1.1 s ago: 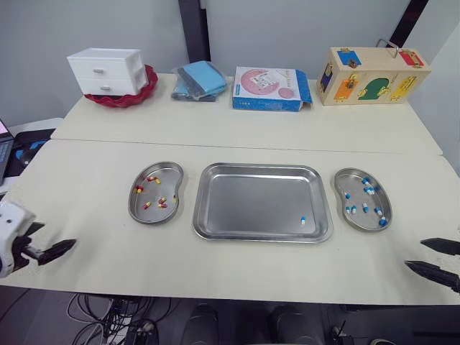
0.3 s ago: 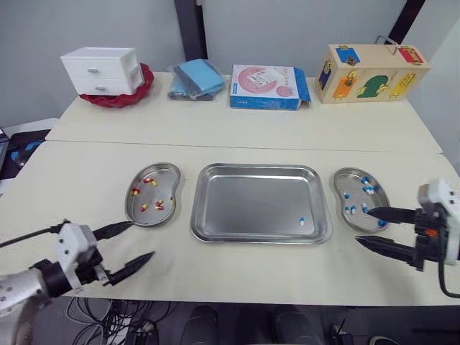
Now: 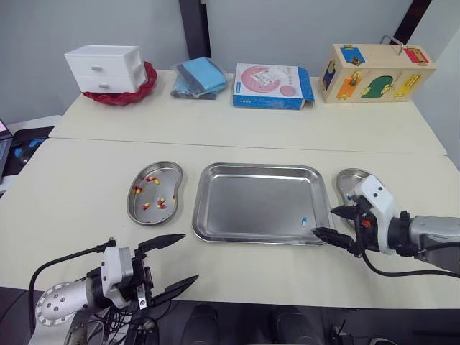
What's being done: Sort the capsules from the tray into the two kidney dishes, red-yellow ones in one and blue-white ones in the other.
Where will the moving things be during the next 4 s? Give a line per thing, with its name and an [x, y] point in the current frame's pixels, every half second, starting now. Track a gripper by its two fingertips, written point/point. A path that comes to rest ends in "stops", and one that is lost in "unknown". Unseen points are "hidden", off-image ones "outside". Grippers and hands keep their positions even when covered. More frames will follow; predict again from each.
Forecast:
blue-white capsule: [303, 221] hidden hidden hidden [374, 189] [368, 195] [358, 204] [351, 209] [349, 208]
left gripper: [186, 235]/[199, 275] [198, 241]/[210, 290] [197, 240]/[210, 288] [196, 239]/[209, 287] [209, 241]/[217, 291] [212, 240]/[221, 289] [210, 236]/[221, 283] [167, 230]/[184, 268] [63, 220]/[91, 241]
right gripper: [330, 211]/[310, 229] [300, 213]/[287, 228] [298, 216]/[290, 226] [296, 219]/[293, 225] [351, 198]/[350, 202] [376, 191]/[368, 197] [381, 195]/[361, 204] [395, 202]/[371, 216] [421, 213]/[407, 236]

